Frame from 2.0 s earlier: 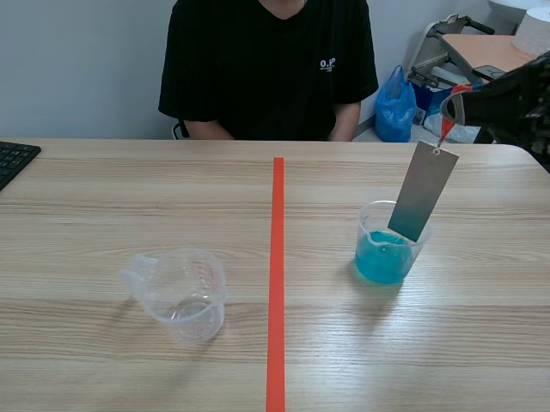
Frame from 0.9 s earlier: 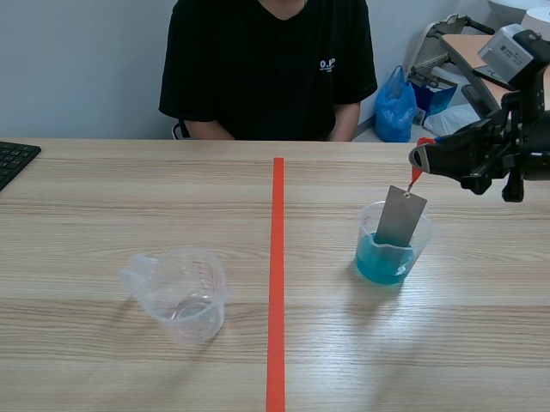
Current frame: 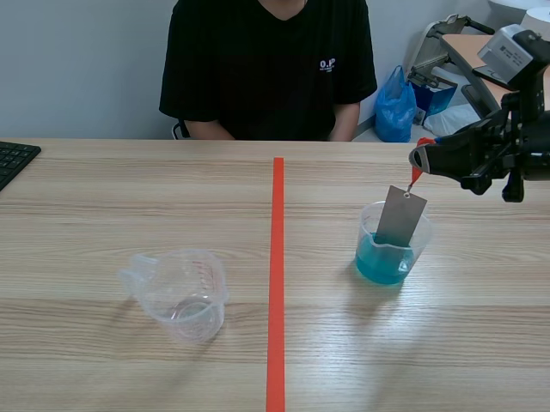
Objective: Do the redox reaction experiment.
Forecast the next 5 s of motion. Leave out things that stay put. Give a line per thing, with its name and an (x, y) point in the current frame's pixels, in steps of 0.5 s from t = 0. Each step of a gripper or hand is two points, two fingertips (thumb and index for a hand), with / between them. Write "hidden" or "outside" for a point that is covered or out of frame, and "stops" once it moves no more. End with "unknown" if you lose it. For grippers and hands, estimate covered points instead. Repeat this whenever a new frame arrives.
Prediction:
metal plate with red clip: (401, 222) (401, 221) (412, 171) (432, 140) (447, 115) (446, 118) stops
robot's left gripper: outside outside outside outside (17, 388)/(17, 388) (21, 251)/(21, 251) (120, 184)/(120, 184) (230, 161)/(230, 161) (308, 175)/(308, 175) (336, 164)/(336, 164) (346, 153)/(346, 153)
robot's right gripper: (416, 160)/(417, 159) (416, 158)/(417, 158) (439, 90)/(440, 89) (472, 24)/(473, 24) (492, 3)/(493, 3) stops

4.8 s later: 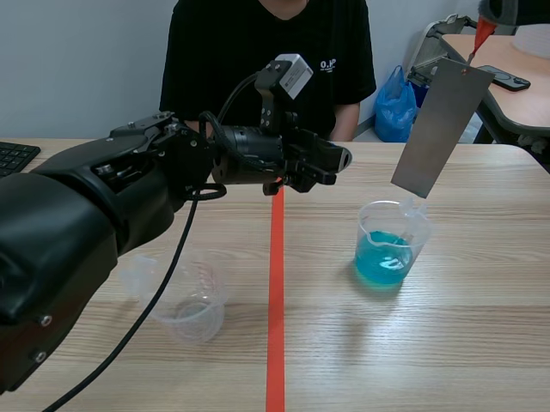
robot's left gripper: (344, 154)/(344, 154) (364, 130)/(364, 130) (364, 133)/(364, 133) (364, 133)/(364, 133) (363, 135)/(363, 135) (347, 136)/(347, 136) (320, 156)/(320, 156) (191, 124)/(191, 124) (41, 212)/(41, 212) outside outside

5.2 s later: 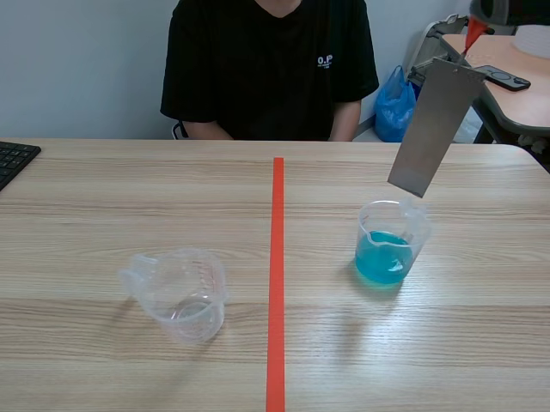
metal plate with red clip: (440, 119) (333, 143) (228, 171) (189, 200) (170, 214) (167, 221) (181, 236) (186, 259) (174, 288) (162, 312) (162, 312)
human hand on the left: outside outside outside outside outside outside outside outside outside (261, 130)/(260, 142) (240, 124)/(240, 141)
robot's right gripper: (481, 4)/(481, 3) (355, 38)/(356, 37) (219, 68)/(221, 66) (152, 124)/(154, 121) (143, 119)/(145, 117) (131, 135)/(132, 132) (163, 160)/(165, 159) (161, 206)/(162, 204) (131, 243)/(167, 180) (59, 317)/(115, 222) (68, 266)/(135, 164)

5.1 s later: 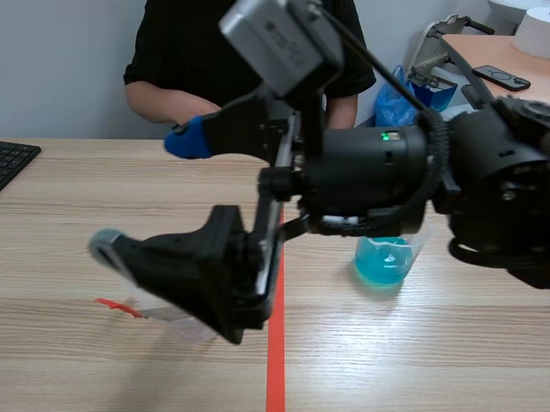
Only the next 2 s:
human hand on the left: (235, 123)/(235, 141) (233, 123)/(234, 140) (230, 120)/(235, 140) (228, 113)/(235, 139) (70, 163)/(30, 166)
robot's right gripper: (115, 239)/(177, 149) (326, 182)/(377, 132) (425, 220)/(482, 166) (437, 241)/(494, 183) (437, 253)/(498, 196)

